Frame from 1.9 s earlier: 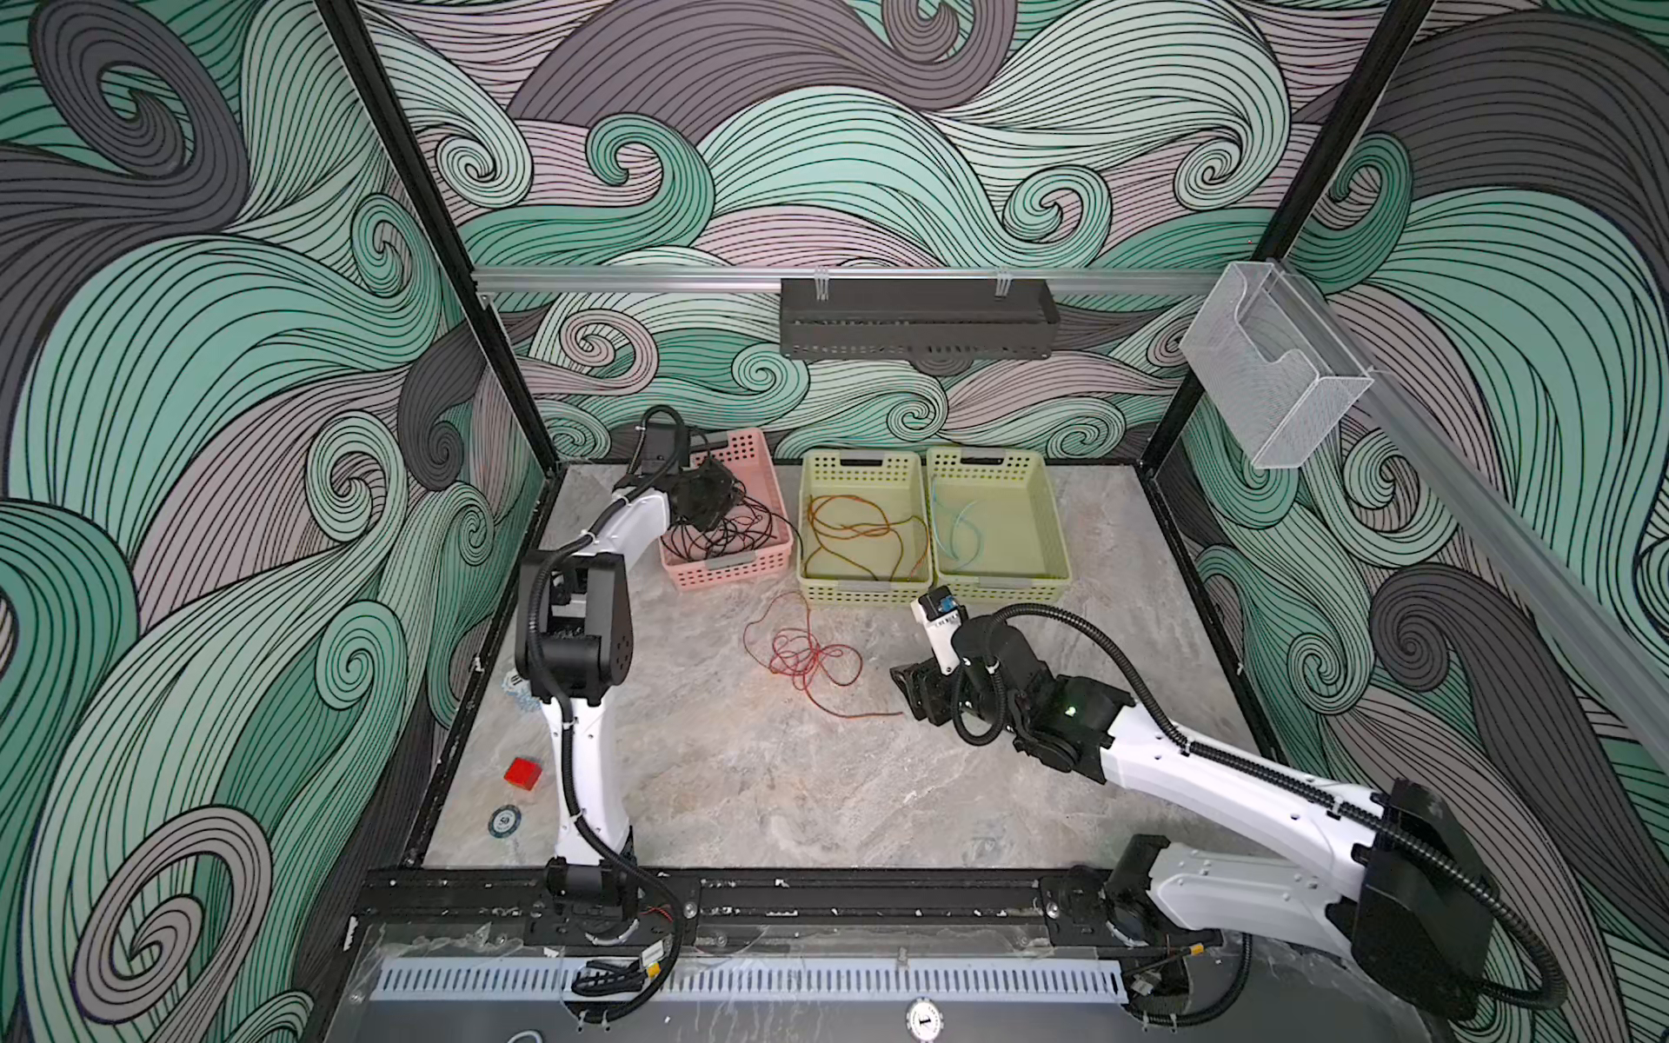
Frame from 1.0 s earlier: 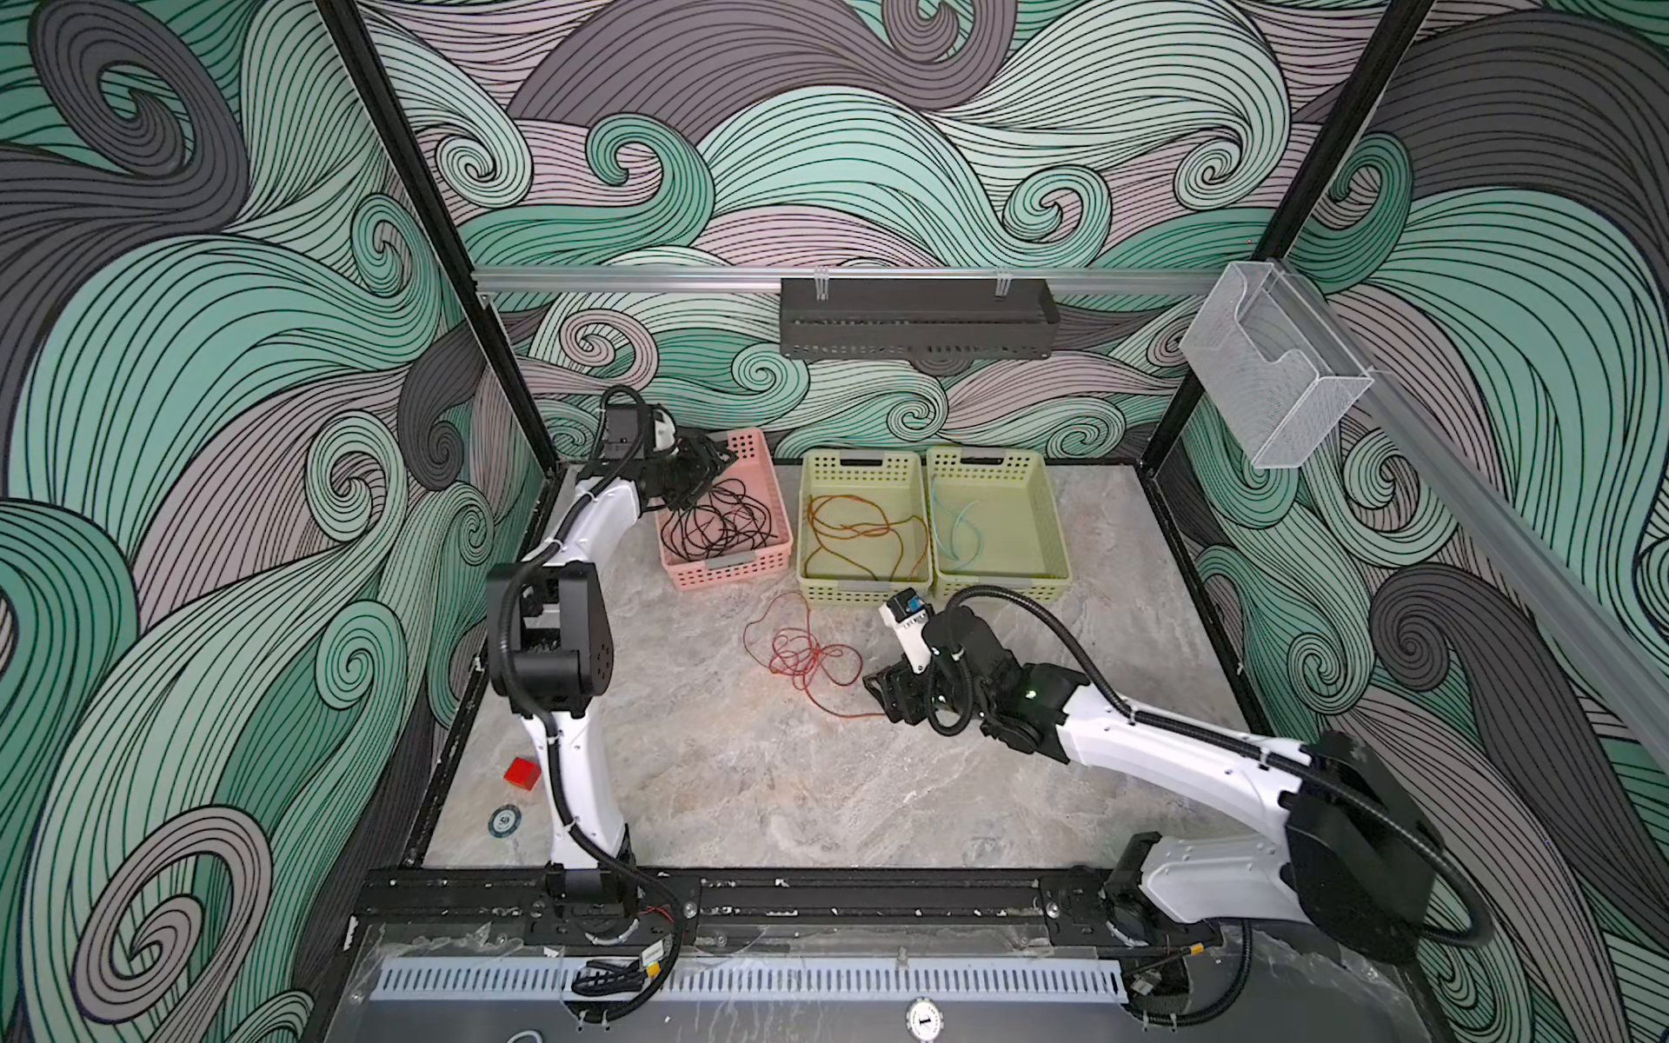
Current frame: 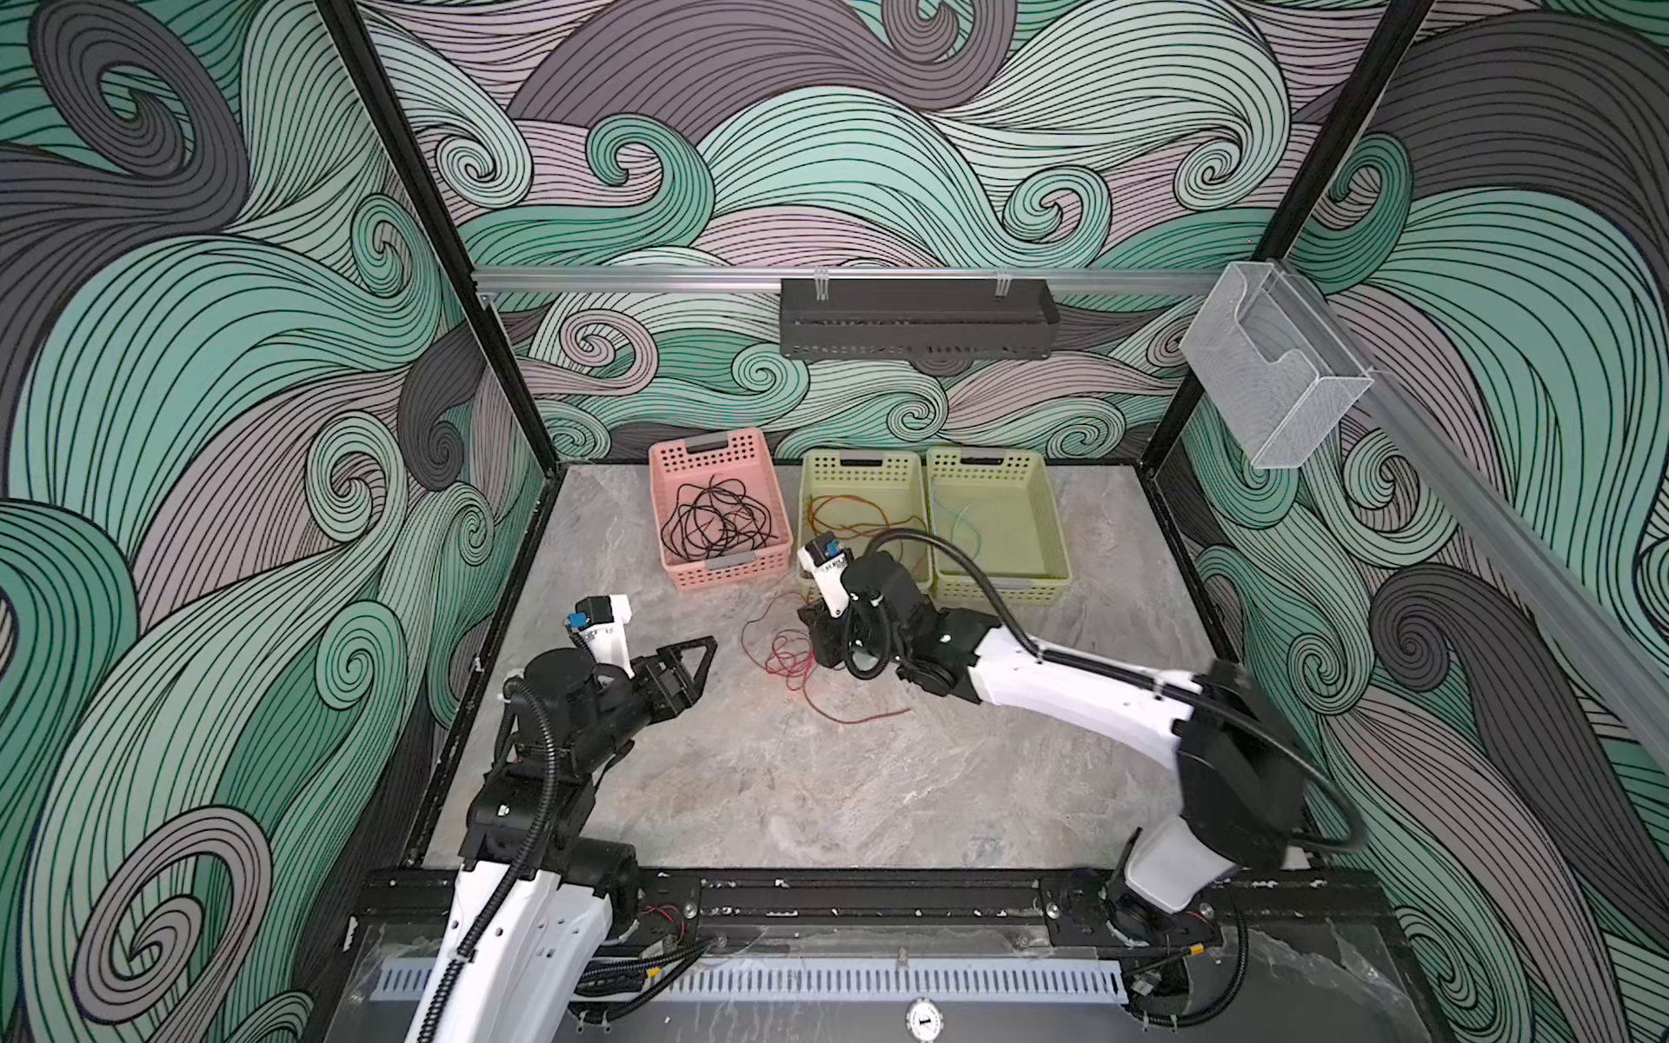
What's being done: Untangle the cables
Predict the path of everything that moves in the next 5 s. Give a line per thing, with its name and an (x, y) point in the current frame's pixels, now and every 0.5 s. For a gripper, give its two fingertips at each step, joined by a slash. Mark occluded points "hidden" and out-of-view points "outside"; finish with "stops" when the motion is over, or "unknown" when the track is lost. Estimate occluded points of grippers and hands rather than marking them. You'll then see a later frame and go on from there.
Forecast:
red cable: (790, 652) (790, 652) (790, 652) (790, 652) (789, 651) (787, 650) (786, 649) (789, 649) (788, 643) (780, 609) (783, 623)
red cable: (827, 678) (827, 566) (853, 532) (862, 536) stops
left gripper: (714, 639)/(699, 688) (769, 634)/(743, 686) (733, 673)/(714, 722) (727, 686)/(713, 733) (724, 690)/(715, 731) (722, 688)/(719, 719) (725, 680)/(727, 702) (751, 649)/(748, 668) (763, 613)/(758, 631) (771, 529)/(766, 544) (779, 529)/(774, 540)
right gripper: (803, 621)/(816, 644) (829, 488)/(834, 501) (853, 456)/(863, 480) (849, 456)/(865, 487) (837, 508)/(853, 541) (820, 594)/(833, 626) (807, 663)/(818, 694) (814, 666)/(828, 697) (824, 644)/(839, 678) (833, 632)/(857, 670) (825, 626)/(859, 667)

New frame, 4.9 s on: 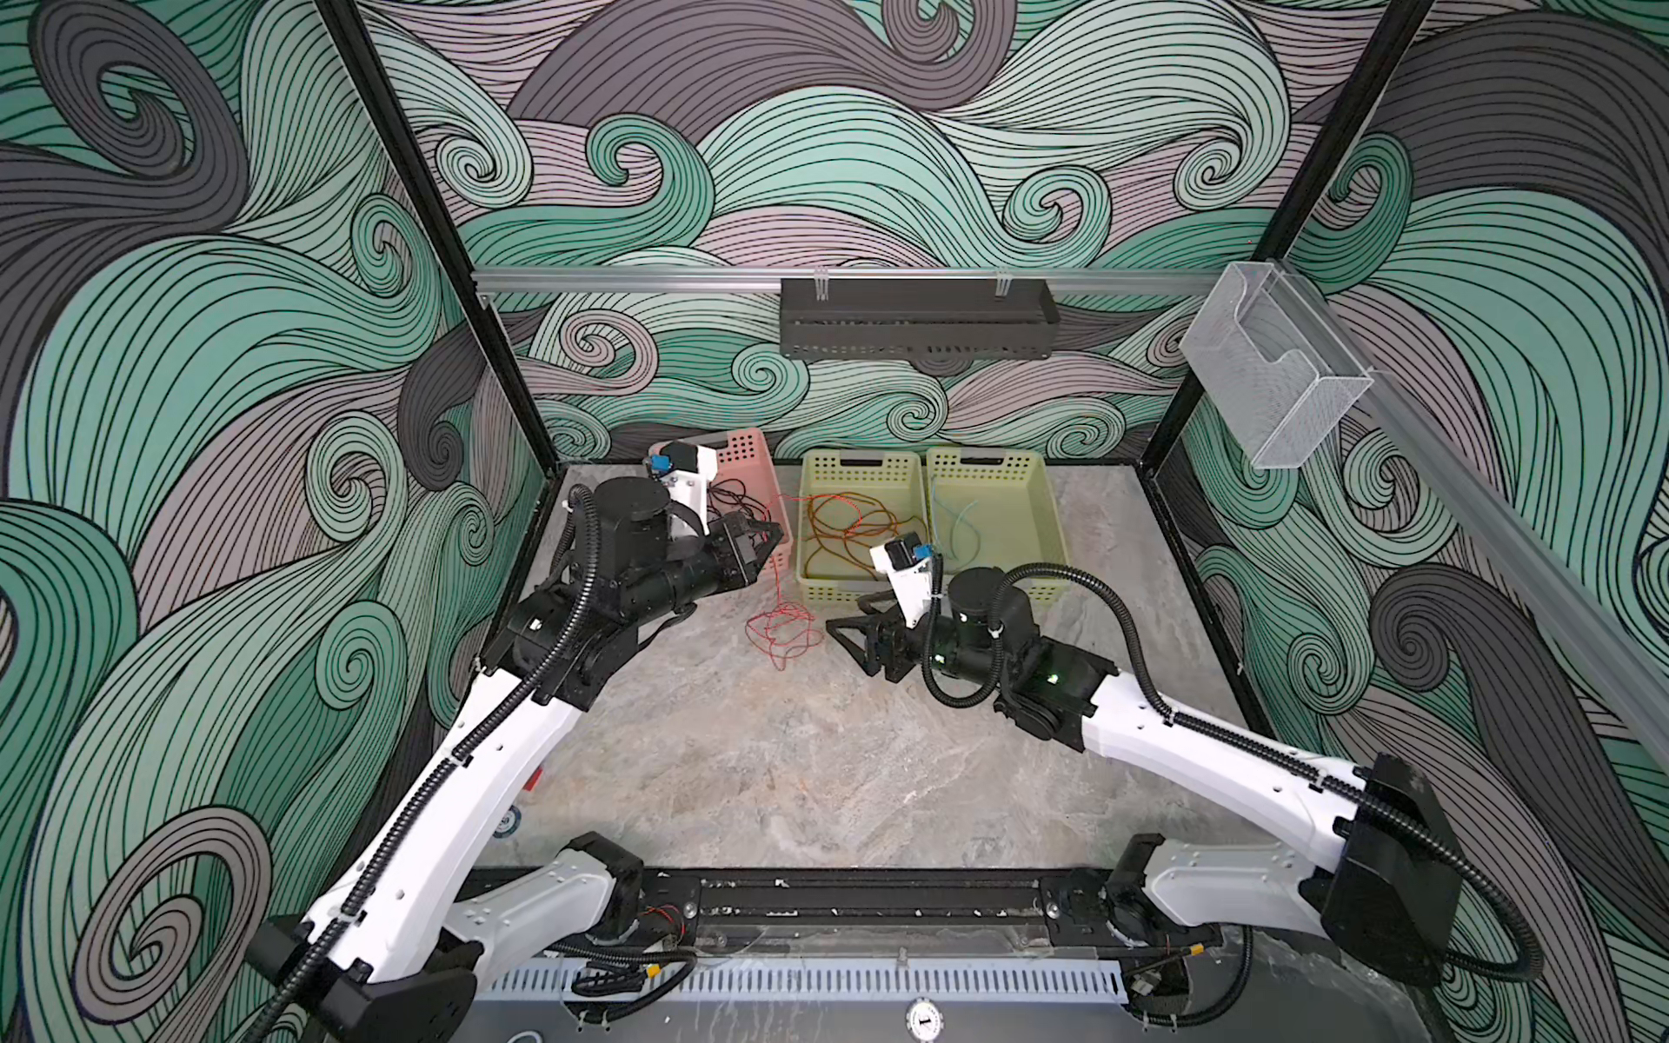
red cable: (782, 623) (785, 621) (787, 619) (780, 620) (703, 606) (626, 592) (733, 626) (831, 668) (845, 704) (897, 743) (928, 760)
left gripper: (780, 529)/(775, 540) (777, 529)/(773, 539) (775, 529)/(772, 537) (730, 518)/(729, 534) (713, 489)/(709, 503) (697, 460)/(690, 473) (712, 457)/(706, 468) (740, 453)/(733, 467) (792, 505)/(781, 524) (869, 659)/(857, 681) (910, 749)/(898, 773)
right gripper: (827, 623)/(863, 668) (816, 637)/(840, 666) (806, 651)/(817, 665) (840, 677)/(850, 689) (867, 683)/(887, 708) (894, 690)/(924, 726) (827, 645)/(864, 685) (779, 613)/(810, 643) (818, 626)/(830, 640) (861, 634)/(872, 649) (892, 639)/(902, 654)

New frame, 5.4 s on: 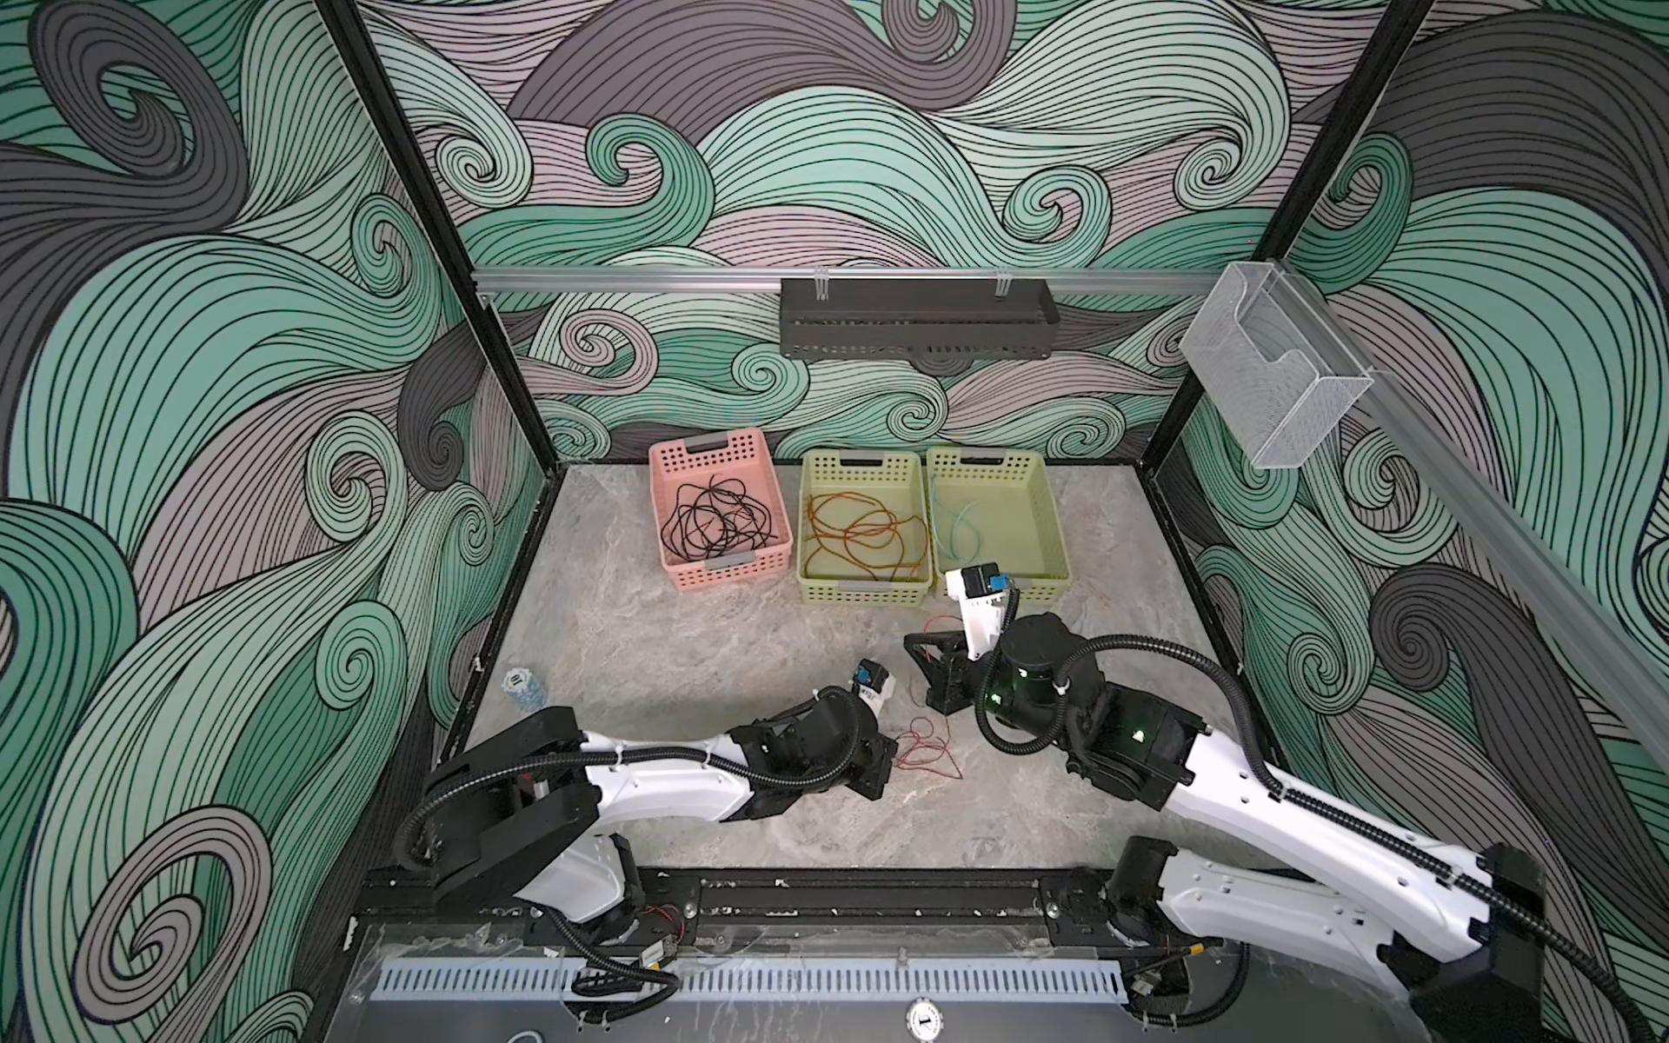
red cable: (926, 746) (870, 688) (823, 647) (832, 640) (858, 584) (868, 541) stops
left gripper: (897, 746)/(889, 769) (806, 702)/(803, 717) (708, 664)/(712, 673) (651, 638)/(658, 646) (689, 566)/(694, 581) (806, 502)/(804, 525) (860, 494)/(851, 518) (801, 542)/(811, 553) (682, 608)/(743, 610) (625, 619)/(702, 627) (628, 597)/(678, 601)
right gripper: (905, 639)/(913, 652) (1017, 652)/(1022, 668) (1036, 650)/(1043, 663) (1056, 645)/(1063, 658) (1009, 535)/(1020, 559) (907, 450)/(919, 477) (872, 488)/(880, 511) (927, 558)/(942, 596) (990, 623)/(1042, 640) (1018, 640)/(1091, 624) (1029, 610)/(1090, 604)

